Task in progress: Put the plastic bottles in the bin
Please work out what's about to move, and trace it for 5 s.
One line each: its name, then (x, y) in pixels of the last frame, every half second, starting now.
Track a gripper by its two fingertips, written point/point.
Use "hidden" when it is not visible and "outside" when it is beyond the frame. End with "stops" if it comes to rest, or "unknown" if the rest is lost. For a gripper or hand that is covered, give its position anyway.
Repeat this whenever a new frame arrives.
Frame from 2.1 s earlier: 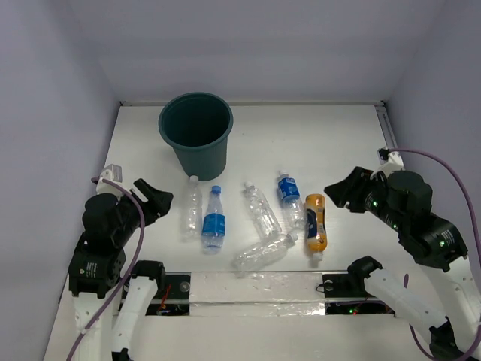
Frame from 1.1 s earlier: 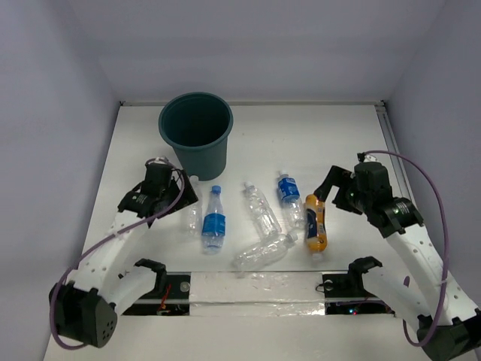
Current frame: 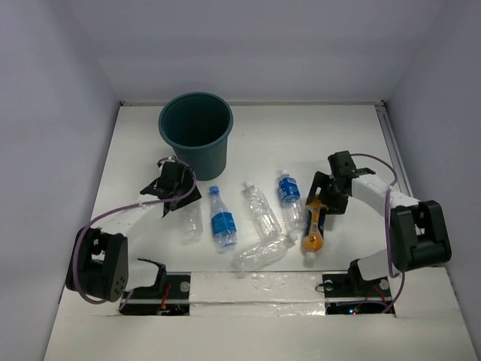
dark green bin: (197, 135) (197, 135) (201, 146) (201, 146) (201, 146) (201, 146) (201, 146) (201, 146) (202, 146) (205, 149) (205, 150)
clear plastic bottle: (191, 209) (195, 201) (180, 85) (194, 117) (205, 149) (201, 149) (198, 149) (198, 149) (198, 149) hidden (205, 155)
blue-label bottle with blue cap: (222, 220) (222, 220) (223, 223) (225, 229) (225, 229) (225, 229) (226, 229) (231, 227) (216, 209) (207, 140) (201, 132)
blue-label bottle with white cap: (291, 201) (290, 201) (297, 200) (301, 200) (301, 200) (301, 200) (301, 200) (302, 199) (304, 191) (309, 162) (290, 140)
orange bottle: (315, 225) (319, 217) (322, 183) (300, 160) (238, 108) (211, 133) (215, 143) (215, 143) (215, 143) stops
left gripper: (201, 196)/(173, 210) (203, 188)/(183, 200) (187, 67)/(176, 89) (203, 103)/(186, 116) (176, 123)/(162, 149) (214, 210)/(174, 228) (236, 215)/(195, 228) (237, 220)/(210, 227) (222, 204)/(198, 216) (212, 128)/(193, 152) (206, 106)/(175, 122)
right gripper: (307, 204)/(328, 214) (313, 192)/(333, 201) (316, 153)/(340, 167) (293, 129)/(319, 144) (231, 76)/(255, 93) (203, 90)/(225, 100) (283, 146)/(295, 160) (290, 188)/(310, 192) (294, 185)/(311, 190) (298, 160)/(316, 171) (278, 139)/(298, 151)

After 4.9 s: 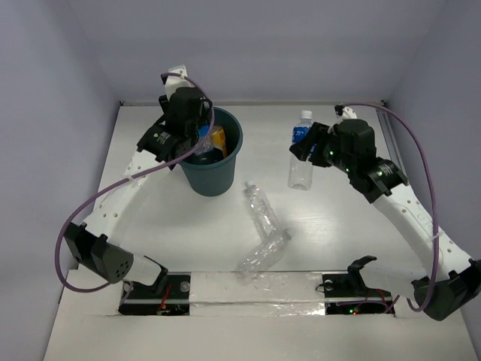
blue-label bottle with blue cap: (201, 126) (201, 150) (197, 150) (193, 149) (193, 149) (193, 149) (193, 149) (193, 149) (193, 149) hidden hidden
clear plastic bottle: (262, 212) (262, 212) (262, 212) (262, 212) (262, 212) (263, 212) (266, 202) (269, 176) (219, 134) (199, 124) (196, 133)
clear plastic bottle: (266, 252) (268, 252) (268, 252) (268, 252) (268, 252) (268, 252) (264, 251) (262, 249) (262, 251) (265, 239) (254, 185)
blue-label bottle with white cap: (302, 151) (247, 104) (220, 124) (204, 136) stops
left gripper: (211, 108)/(187, 124) (189, 103)/(137, 119) (203, 161)/(174, 176) (228, 201)/(215, 216) (264, 211)/(236, 218) (279, 212)/(248, 217) (279, 203)/(253, 209) (279, 181)/(257, 188) (231, 142)/(210, 151) (210, 122)/(188, 134) (204, 116)/(170, 128)
right gripper: (290, 150)/(310, 162) (234, 102)/(256, 115) (210, 114)/(231, 125) (205, 127)/(226, 136) (262, 188)/(285, 199) (284, 228)/(308, 236) (279, 242)/(302, 248) (268, 241)/(291, 250) (258, 234)/(280, 243) (259, 216)/(280, 224) (253, 161)/(272, 170)

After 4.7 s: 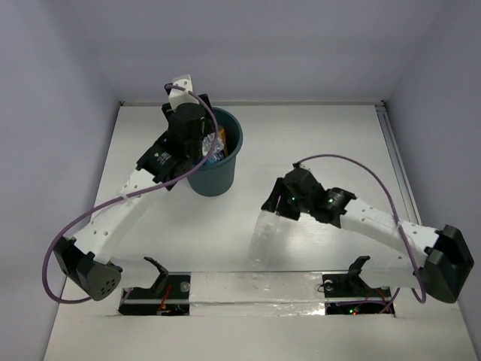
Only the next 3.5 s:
clear plastic bottle: (201, 128) (193, 135) (187, 140) (183, 140) stops
clear plastic bottle: (266, 232) (248, 162) (234, 118) (228, 125) stops
left gripper: (211, 120)/(189, 132) (201, 114)/(161, 126) (195, 114)/(140, 121) (194, 118)/(134, 120) (189, 110)/(147, 124) (184, 102)/(161, 128) (175, 120)/(162, 150) (165, 149)/(157, 178)
right gripper: (262, 208)/(282, 216) (248, 138)/(267, 148) (233, 95)/(253, 103) (223, 101)/(242, 106) (225, 99)/(243, 104) (226, 97)/(243, 102) (282, 128)/(292, 144) (327, 188)/(343, 199)

